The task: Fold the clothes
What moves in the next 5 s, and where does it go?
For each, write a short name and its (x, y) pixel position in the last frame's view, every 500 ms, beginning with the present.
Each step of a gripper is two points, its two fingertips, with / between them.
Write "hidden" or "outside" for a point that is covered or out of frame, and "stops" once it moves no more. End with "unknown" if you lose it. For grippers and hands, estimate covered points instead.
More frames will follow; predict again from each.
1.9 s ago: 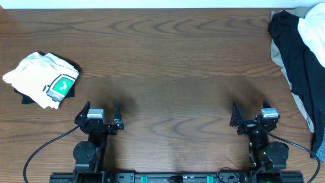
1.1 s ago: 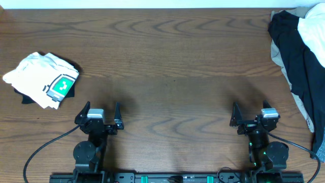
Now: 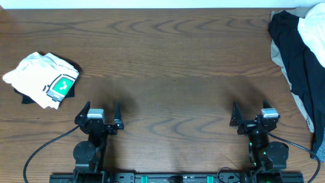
black leggings with red waistband: (305, 71) (305, 71) (305, 71) (305, 71) (305, 71) (305, 71) (305, 71) (305, 71) (305, 71) (304, 70) (301, 62)
robot's left gripper: (91, 103)/(118, 104) (91, 103)/(118, 104) (91, 103)/(118, 104) (91, 104)/(117, 104) (86, 100)/(114, 97) (90, 105)/(118, 103) stops
robot's right gripper: (234, 102)/(261, 100) (234, 102)/(261, 100) (234, 102)/(261, 100) (234, 103)/(260, 102) (243, 99)/(272, 102) (250, 86)/(279, 91) (311, 115)/outside (307, 122)/(323, 143) (310, 120)/outside (316, 131)/(316, 131) (304, 97)/(304, 97)

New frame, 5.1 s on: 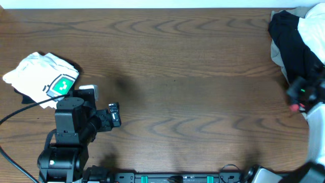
black leggings with red waistband: (301, 61) (268, 61) (255, 65) (253, 66) (253, 66) (255, 65) (245, 60) (238, 57) stops
robot's left gripper: (91, 107)/(119, 104) (92, 107)/(119, 104) (92, 107)/(119, 104) (92, 107)/(119, 104) (92, 107)/(119, 104) (92, 107)/(119, 104) (92, 107)/(119, 104) (92, 107)/(119, 104) (95, 94)/(121, 92) (149, 77)/(169, 73) (176, 65)/(194, 57)
robot's right gripper: (292, 86)/(292, 86) (222, 93)/(222, 93) (226, 78)/(236, 78) (254, 65)/(271, 66) (247, 77)/(262, 77) (254, 75)/(254, 75) (212, 64)/(213, 64) (178, 64)/(186, 60) (183, 62)/(195, 56) (227, 78)/(251, 78) (228, 84)/(252, 86)

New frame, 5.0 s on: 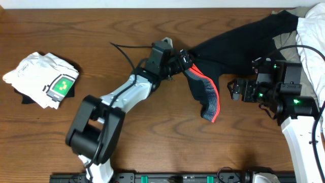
black leggings with red waistband: (235, 57) (231, 59) (212, 62) (187, 66) (182, 67) (183, 66) (178, 69) (167, 75) (167, 75) (167, 75) (170, 79)
robot's left gripper: (176, 65)/(194, 57) (175, 70)/(176, 70) (109, 61)/(122, 51) (113, 108)/(132, 95) (123, 124)/(144, 113) (134, 113)/(139, 109) (115, 120)/(115, 119) (99, 118)/(99, 118) stops
robot's right gripper: (228, 84)/(252, 86) (231, 87)/(251, 88) (232, 88)/(252, 89) (232, 88)/(253, 90) (232, 88)/(253, 90) (232, 89)/(253, 90) (233, 89)/(254, 90) (225, 77)/(246, 79) (213, 79)/(231, 80) (215, 80)/(215, 80) (253, 95)/(253, 95)

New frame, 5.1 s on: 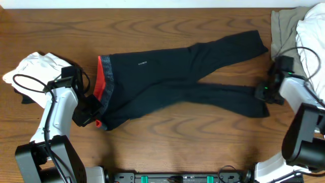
black leggings with red waistband: (171, 80) (172, 84) (171, 85) (171, 85) (171, 85) (171, 87) (171, 92) (170, 95) stops
robot's right gripper: (264, 98)/(264, 98) (277, 106)/(278, 106) (285, 96)/(286, 97) (276, 106)/(288, 112) (262, 121)/(274, 129) (266, 123)/(266, 123) (283, 126)/(283, 126) (285, 119)/(289, 123) (267, 58)/(270, 59) (246, 51)/(250, 52) (245, 59)/(249, 61)

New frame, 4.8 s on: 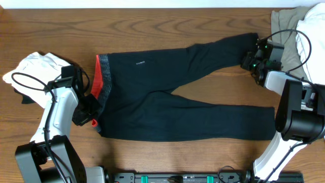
black leggings with red waistband: (170, 95) (175, 96) (179, 97) (177, 98) (175, 99) (167, 101) stops
robot's left gripper: (93, 118)/(93, 118) (93, 118)/(93, 117) (93, 118)/(93, 117) (93, 118)/(93, 118) (88, 120)/(89, 118) (80, 123)/(81, 122) (76, 131)/(88, 118) (74, 146)/(89, 131) (78, 147)/(90, 131) (81, 142)/(93, 127) (88, 135)/(89, 134)
robot's right gripper: (243, 57)/(247, 58) (250, 64)/(255, 66) (256, 64)/(269, 70) (241, 54)/(260, 61) (229, 61)/(252, 64) (243, 95)/(267, 104) (242, 101)/(266, 113) (243, 98)/(266, 110) (243, 100)/(266, 112) (243, 101)/(266, 113) (251, 104)/(274, 118)

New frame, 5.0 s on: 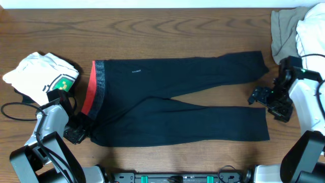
robot's right gripper: (251, 104)/(274, 118) (250, 118)/(269, 136) (249, 122)/(266, 141) (254, 126)/(271, 146) (253, 129)/(270, 149) (257, 129)/(271, 145) (256, 129)/(271, 147) (259, 129)/(274, 149) (265, 136)/(277, 154) (265, 137)/(276, 154) (261, 135)/(274, 150)

